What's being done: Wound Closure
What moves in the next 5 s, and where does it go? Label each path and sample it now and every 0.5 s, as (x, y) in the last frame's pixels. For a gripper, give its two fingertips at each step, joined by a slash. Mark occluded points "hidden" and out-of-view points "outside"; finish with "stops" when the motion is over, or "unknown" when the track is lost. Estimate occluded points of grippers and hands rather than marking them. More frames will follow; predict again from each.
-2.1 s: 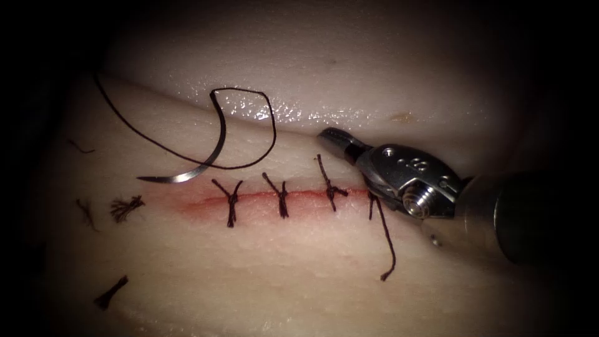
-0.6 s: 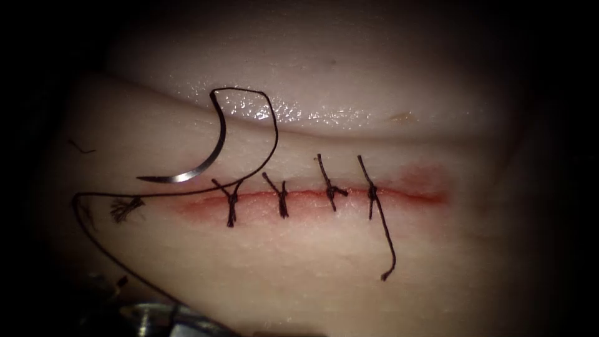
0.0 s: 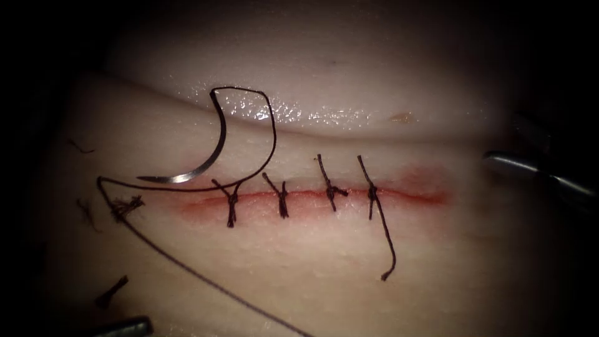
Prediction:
short black suture tail: (390, 251) (390, 251) (390, 251) (390, 251) (387, 246) (384, 242) (380, 238) (376, 236) (374, 234) (374, 236) (373, 241)
left gripper: (150, 325)/(150, 336) (336, 118)/(299, 336) (417, 152)/(458, 277) (374, 240)/(406, 298) (377, 239)/(398, 277) (380, 237)/(390, 257) (381, 236)/(383, 243) (378, 233)/(380, 240) (376, 231)/(378, 238) (376, 236)/(380, 244) (375, 245)/(378, 253)
right gripper: (517, 119)/(486, 156) (518, 119)/(486, 157) (503, 125)/(475, 171) (496, 139)/(484, 161) (479, 145)/(466, 181) (461, 150)/(447, 201) (430, 156)/(417, 216) (377, 162)/(369, 222) (331, 169)/(329, 225) (317, 183)/(316, 212) (315, 190)/(312, 209)

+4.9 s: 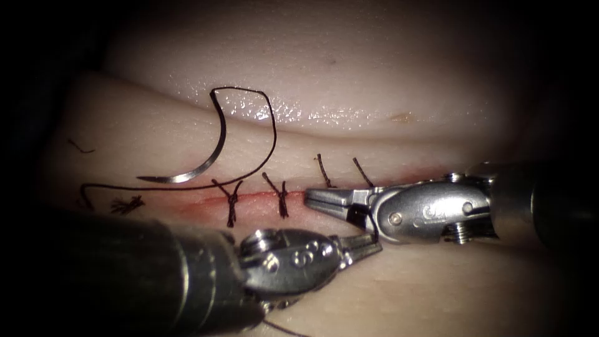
short black suture tail: (374, 238) (365, 256) (235, 168) (202, 144) (169, 121) (137, 144) (118, 92) (137, 78) (138, 109) (95, 122) (141, 116)
left gripper: (377, 240)/(381, 248) (365, 266)/(368, 274) (238, 184)/(242, 199) (203, 158)/(204, 170) (168, 131)/(165, 140) (127, 152)/(122, 159) (117, 66)/(104, 107) (130, 35)/(124, 92) (145, 70)/(124, 124) (107, 73)/(81, 131) (146, 63)/(133, 121)
right gripper: (306, 194)/(305, 202) (351, 175)/(340, 239) (400, 171)/(387, 232) (402, 182)/(388, 242) (404, 193)/(390, 252) (406, 200)/(392, 259) (404, 201)/(390, 259) (405, 206)/(390, 265) (405, 208)/(390, 268) stops

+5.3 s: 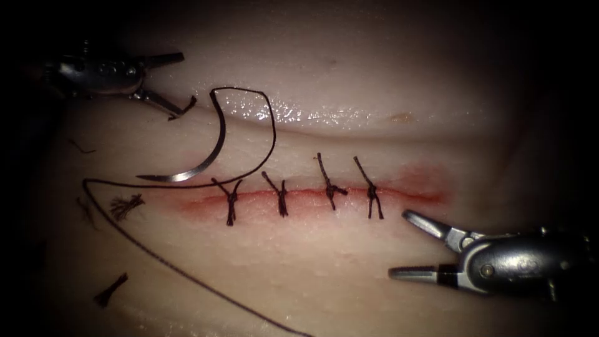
curved suture needle: (206, 154) (201, 157) (203, 156) (204, 155) (206, 154) (206, 153) (207, 153) (212, 153) (215, 137) (246, 93) (361, 127)
long black suture thread: (187, 196) (186, 198) (187, 197) (187, 196) (187, 196) (187, 196) (187, 196) (192, 195) (192, 186) (205, 159) (264, 147)
short black suture tail: (183, 110) (170, 113) (172, 111) (174, 108) stops
left gripper: (183, 57)/(181, 114) (134, 73)/(129, 124) (139, 82)/(136, 124) (144, 92)/(144, 124) (150, 101)/(151, 124) (169, 116)/(169, 149) (188, 132)/(188, 173) (184, 149)/(185, 182) (188, 156)/(188, 166) (218, 117)/(222, 130) (328, 153)/(334, 170)
right gripper: (403, 213)/(389, 272) (402, 215)/(387, 274) (413, 212)/(398, 271) (424, 209)/(409, 269) (435, 206)/(419, 266) (434, 207)/(418, 268) (433, 208)/(417, 270) (430, 209)/(414, 269) (437, 205)/(421, 266) (477, 195)/(460, 250) (504, 204)/(493, 232)

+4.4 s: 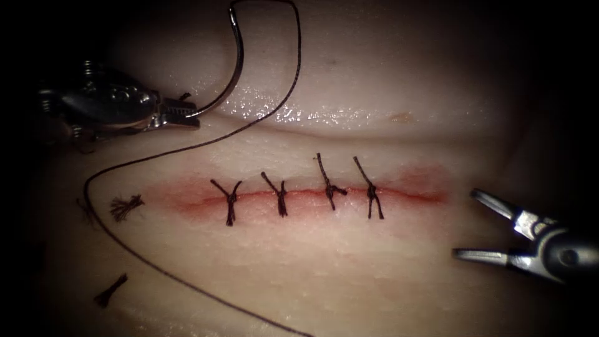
curved suture needle: (223, 86) (338, 120) (428, 148) (423, 156) (417, 163) (418, 171) (442, 181) (487, 175) (473, 152) (458, 139) (443, 128)
long black suture thread: (193, 161) (252, 150) (299, 140) (299, 141) (299, 141) (302, 140) (314, 135) (323, 127) (327, 127) (317, 127) (304, 128)
left gripper: (197, 110)/(199, 122) (306, 146)/(312, 162) (392, 176)/(401, 196) (388, 182)/(398, 201) (383, 188)/(395, 207) (377, 191)/(396, 221) (362, 184)/(414, 270) (398, 178)/(434, 301) (398, 196)/(404, 226) (400, 205)/(400, 215) (403, 212)/(403, 221)
right gripper: (472, 193)/(454, 254) (498, 202)/(486, 235) (512, 204)/(504, 216) (476, 178)/(465, 190) (441, 151)/(426, 164) (417, 130)/(401, 143) (445, 131)/(430, 143) (480, 124)/(474, 141) (465, 106)/(461, 127) (448, 97)/(445, 118) (431, 89)/(427, 110)

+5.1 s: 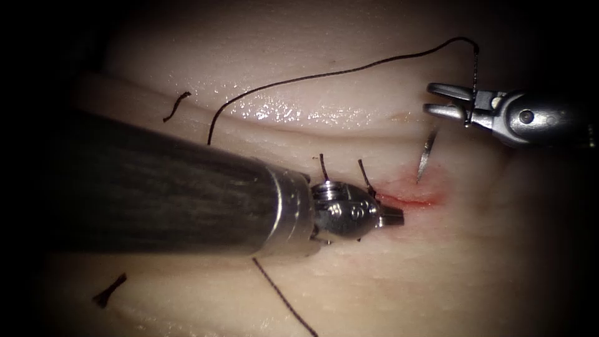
curved suture needle: (440, 125) (430, 133) (421, 141) (412, 149) (408, 157) (401, 181) (398, 203) (397, 215) (396, 219) (396, 217) (399, 211)
long black suture thread: (301, 128) (290, 137) (279, 146) (269, 153) (267, 158) (263, 171) (262, 185) (262, 192) stops
left gripper: (403, 213)/(403, 222) (396, 221)/(396, 230) (389, 229)/(389, 237) (382, 235)/(383, 243) (381, 235)/(382, 243) (381, 234)/(382, 243) (381, 235)/(381, 244) (380, 236)/(380, 245) (382, 236)/(383, 245) (391, 237)/(392, 246) (395, 249)/(396, 258)
right gripper: (428, 87)/(424, 109) (417, 98)/(413, 119) (406, 110)/(403, 130) (397, 119)/(393, 139) (393, 127)/(390, 145) (387, 152)/(383, 170) (384, 175)/(380, 193) (381, 189)/(378, 206) (379, 194)/(376, 212) (378, 193)/(375, 210) (381, 188)/(379, 205)

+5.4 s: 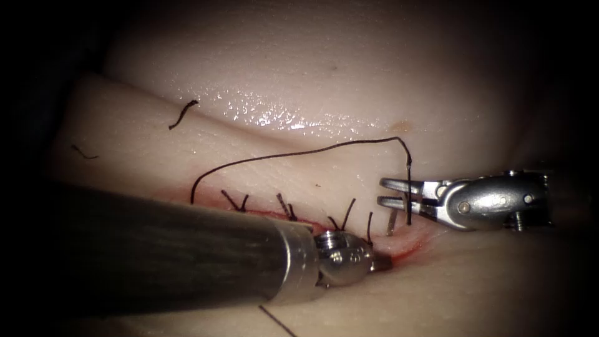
curved suture needle: (399, 206) (394, 199) (389, 194) (384, 204) (391, 204) (394, 206) (397, 209) (398, 218) (390, 229) (384, 227) (382, 227)
left gripper: (391, 258)/(392, 267) (385, 265)/(385, 274) (378, 271)/(378, 280) (379, 279)/(379, 286) (381, 281)/(381, 289) (385, 283)/(384, 291) (387, 286)/(387, 293) (387, 283)/(386, 290) (382, 274)/(382, 281) (375, 266)/(375, 274) (374, 266)/(374, 274)
right gripper: (380, 183)/(377, 200) (373, 178)/(371, 196) (367, 173)/(366, 190) (360, 182)/(359, 197) (369, 178)/(367, 191) (371, 182)/(371, 192) (372, 186)/(375, 195) (379, 203)/(382, 210) (375, 205)/(378, 218) (369, 174)/(370, 196) (364, 174)/(362, 189)

